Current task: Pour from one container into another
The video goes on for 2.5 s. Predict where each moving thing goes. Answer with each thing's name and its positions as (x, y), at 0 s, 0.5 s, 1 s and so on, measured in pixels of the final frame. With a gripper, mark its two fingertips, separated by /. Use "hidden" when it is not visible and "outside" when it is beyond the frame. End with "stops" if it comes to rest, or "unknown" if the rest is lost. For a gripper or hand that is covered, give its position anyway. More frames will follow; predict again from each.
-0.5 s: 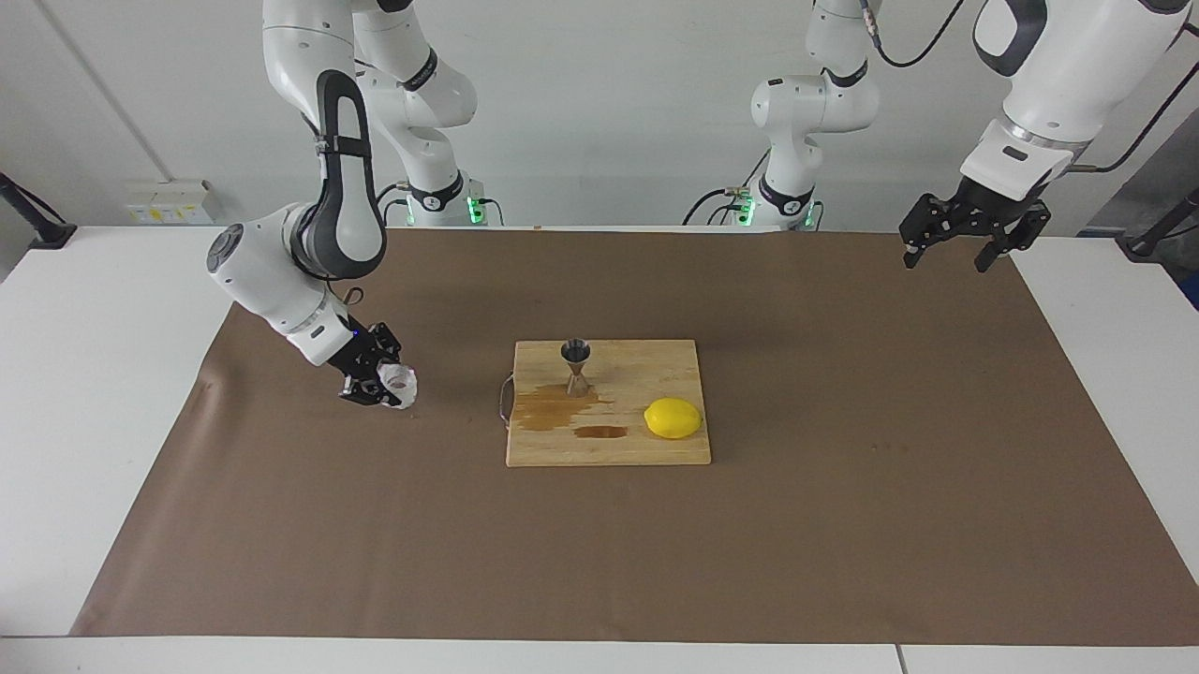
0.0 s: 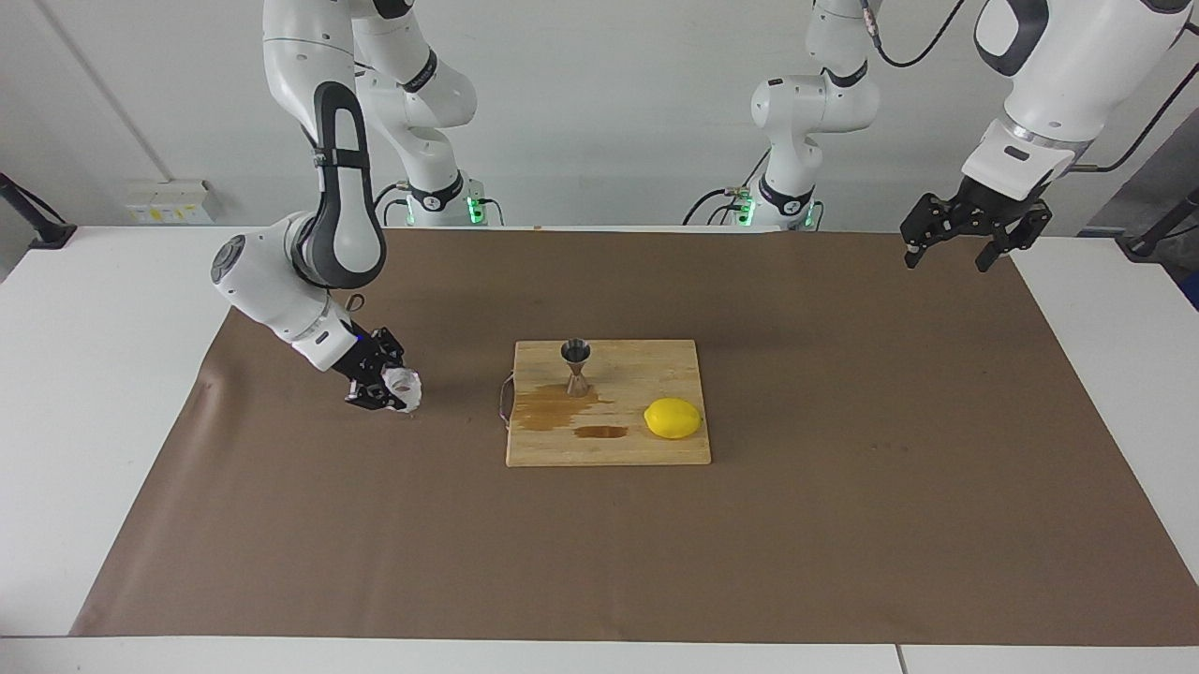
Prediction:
robot's right gripper: (403, 406)/(411, 382) (396, 413)/(409, 373) (393, 406)/(412, 362) (369, 382)/(402, 339) (352, 368)/(396, 335) (345, 318)/(399, 305)

